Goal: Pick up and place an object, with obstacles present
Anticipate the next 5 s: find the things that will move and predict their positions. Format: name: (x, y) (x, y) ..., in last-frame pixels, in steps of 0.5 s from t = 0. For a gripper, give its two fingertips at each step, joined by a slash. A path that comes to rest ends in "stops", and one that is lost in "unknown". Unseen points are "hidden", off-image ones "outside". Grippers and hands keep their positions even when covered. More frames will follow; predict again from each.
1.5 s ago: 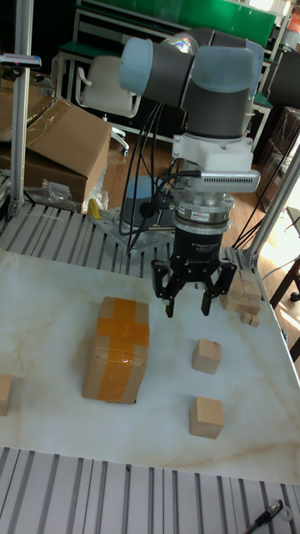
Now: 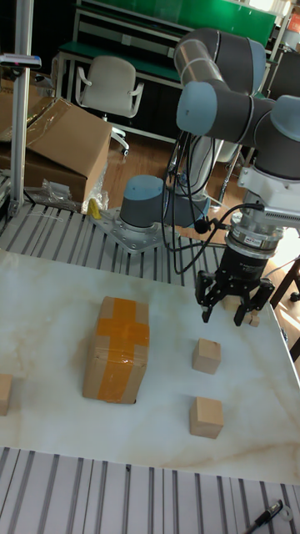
black two-finger gripper: (206, 321)/(238, 324) (208, 321)/(240, 325) (211, 322)/(242, 327) (204, 327)/(236, 332) (195, 333)/(228, 339) (191, 337)/(225, 344) (193, 338)/(227, 346) (194, 341)/(228, 349) (195, 345)/(228, 353) (195, 348)/(227, 355) (195, 349)/(225, 356)

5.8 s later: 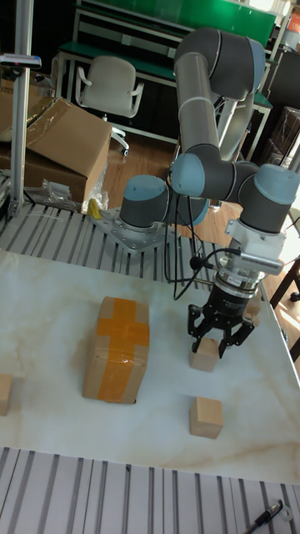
wooden cube: (205, 354) (206, 336) (207, 318) (205, 301) (196, 288) (184, 281) (173, 275) (152, 270) (126, 267) (101, 264) (79, 260)
black two-finger gripper: (195, 351)/(220, 357) (195, 334)/(221, 338) (196, 316)/(223, 320) (194, 298)/(221, 302) (186, 286)/(213, 289) (174, 279)/(201, 282) (161, 272)/(189, 276) (140, 268)/(169, 271) (113, 264)/(142, 269) (87, 261)/(118, 265) (64, 257)/(96, 262)

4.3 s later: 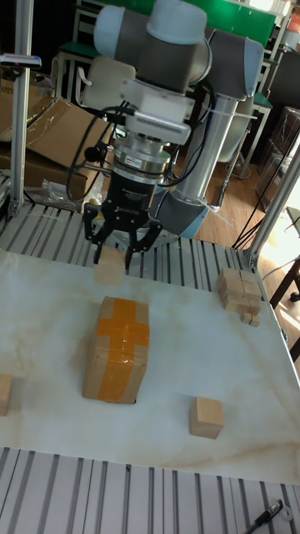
wooden cube: (110, 266) (88, 262) (72, 256) (63, 249) (59, 245) (55, 246) (46, 258) (40, 266) (33, 275) (30, 286) (24, 305)
black two-finger gripper: (96, 262)/(127, 267) (73, 258)/(105, 263) (56, 253)/(89, 258) (47, 245)/(81, 251) (43, 241)/(76, 247) (39, 242)/(72, 247) (30, 255)/(64, 258) (24, 264)/(56, 267) (17, 273)/(49, 276) (14, 284)/(46, 287) (8, 304)/(39, 306)

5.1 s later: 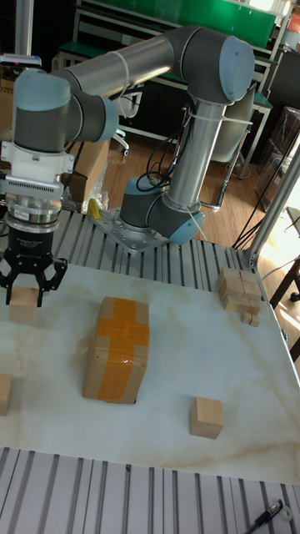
wooden cube: (24, 305) (23, 310) (22, 315) (21, 319) (20, 320) stops
black two-finger gripper: (8, 304)/(39, 306) (7, 308)/(38, 311) (6, 313)/(36, 316) (5, 317)/(35, 320) (4, 315)/(37, 318) (3, 314)/(38, 316) (6, 308)/(36, 310) (16, 298)/(31, 299) (23, 290)/(27, 290) (19, 290)/(22, 291) (14, 291)/(18, 292)

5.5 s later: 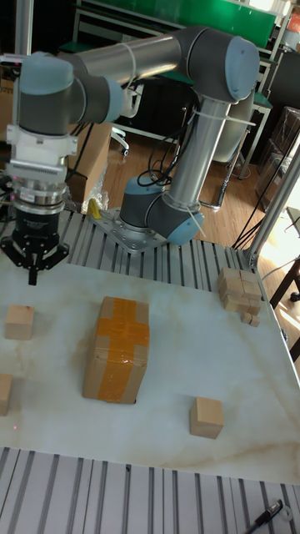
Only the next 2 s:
black two-finger gripper: (30, 284)/(34, 284) (41, 278)/(45, 279) (54, 271)/(58, 272) (67, 268)/(71, 268) (80, 270)/(84, 270)

